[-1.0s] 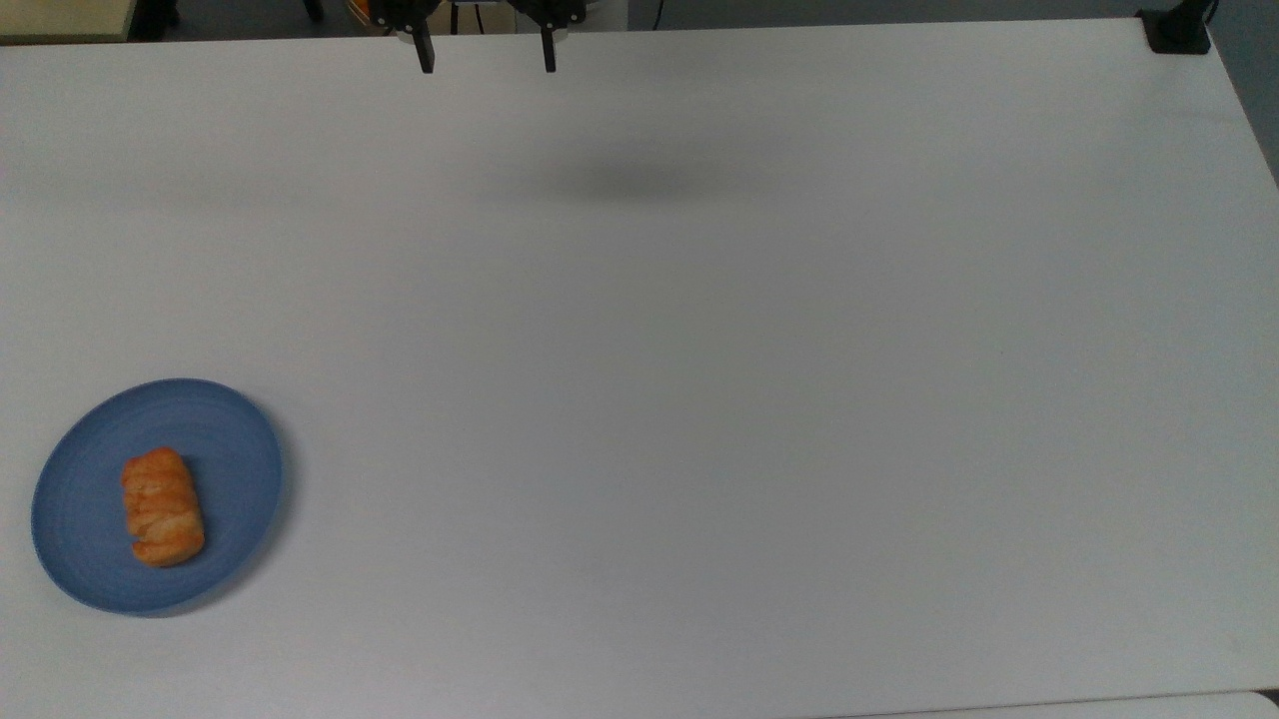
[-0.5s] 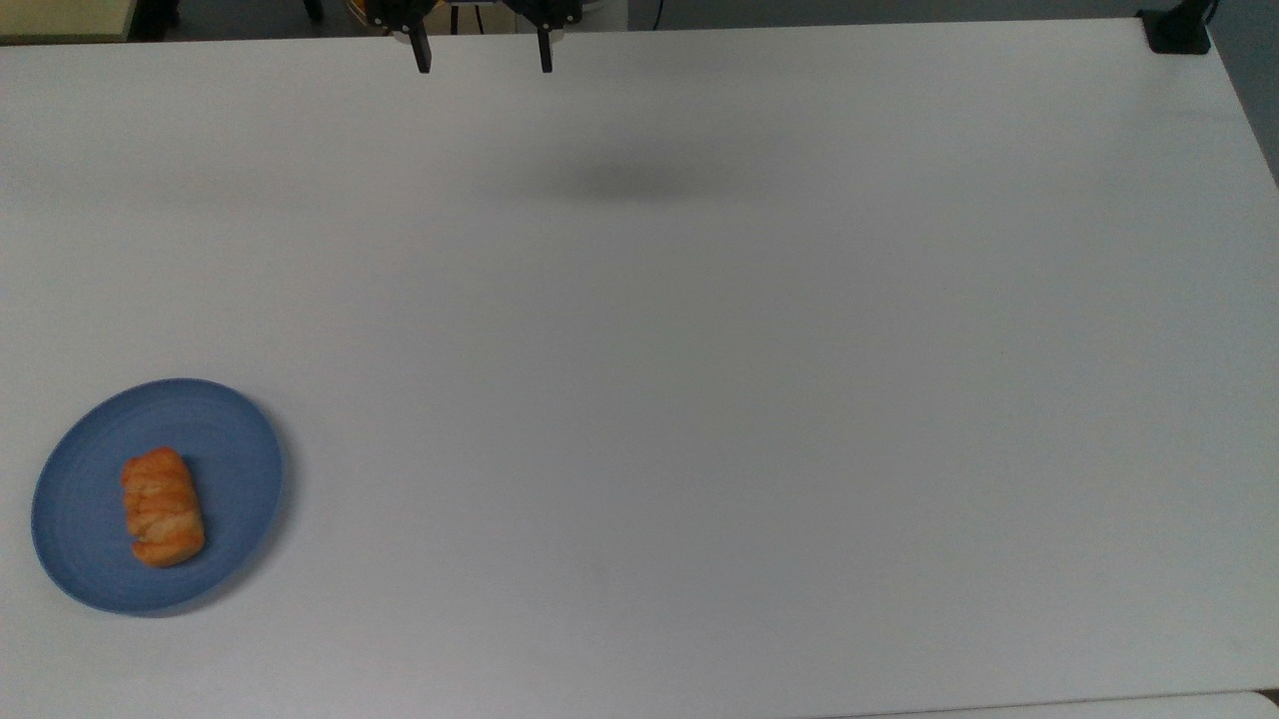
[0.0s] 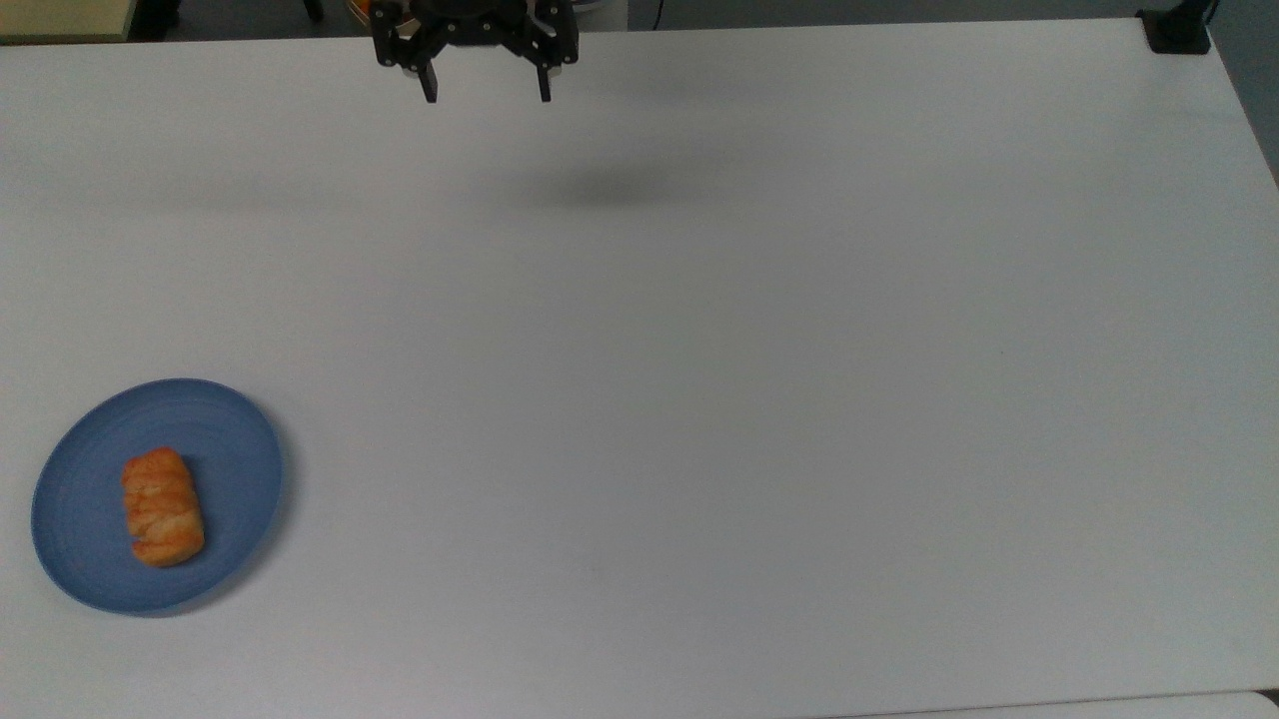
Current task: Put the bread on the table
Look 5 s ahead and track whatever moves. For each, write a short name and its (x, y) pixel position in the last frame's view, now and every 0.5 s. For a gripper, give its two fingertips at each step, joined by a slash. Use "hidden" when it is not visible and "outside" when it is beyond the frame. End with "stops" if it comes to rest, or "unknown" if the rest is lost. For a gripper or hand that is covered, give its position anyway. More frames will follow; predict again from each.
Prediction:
golden bread roll: (162, 507) (162, 507) (162, 507) (162, 507) (162, 507) (162, 508) (156, 509) (178, 495) (290, 454) (481, 420) (540, 430)
gripper: (434, 97)/(538, 96) (300, 162)/(401, 151) (146, 231)/(255, 235) (102, 342)/(209, 356) (87, 416)/(186, 441) (106, 462)/(179, 482) (150, 484)/(164, 488) (120, 468)/(129, 470) (274, 417)/(284, 418) (473, 391)/(482, 392) (528, 405)/(536, 407)

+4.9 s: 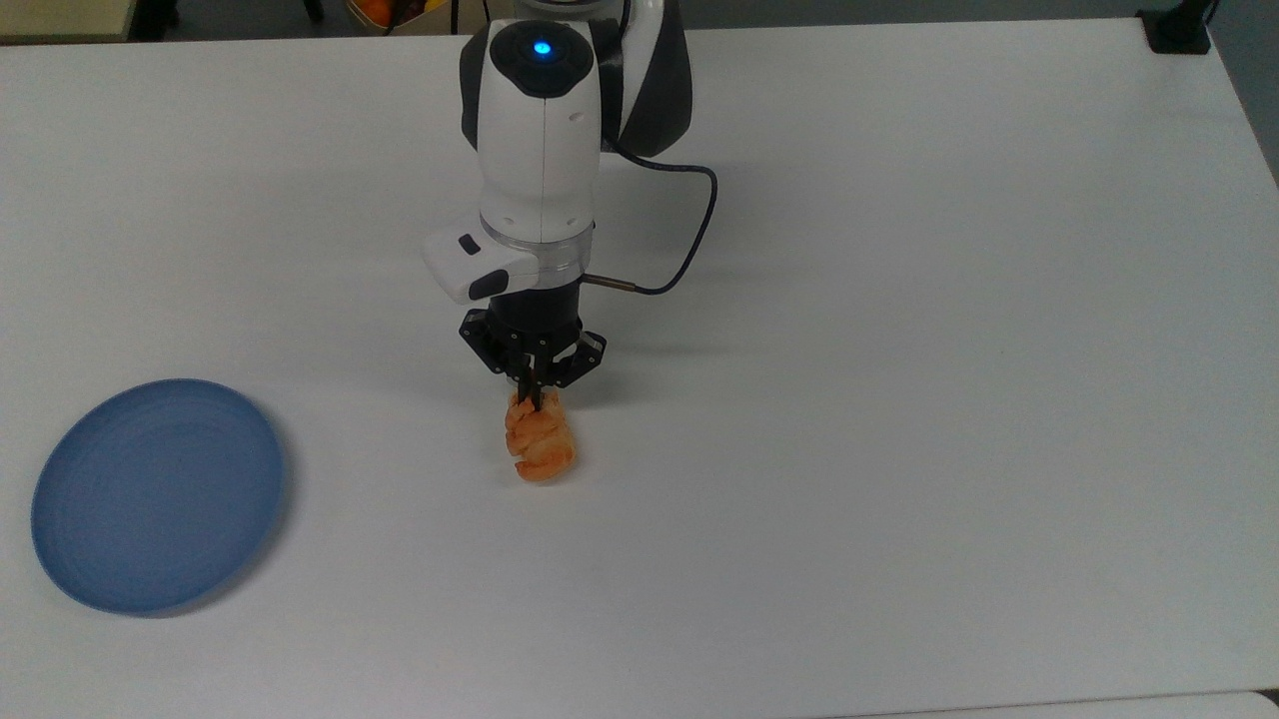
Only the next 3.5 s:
gripper: (526, 404)/(534, 406) (517, 404)/(550, 411) (504, 382)/(566, 398) (480, 281)/(573, 309) (460, 97)/(560, 127) outside/(580, 6) outside (452, 24)/(562, 29)

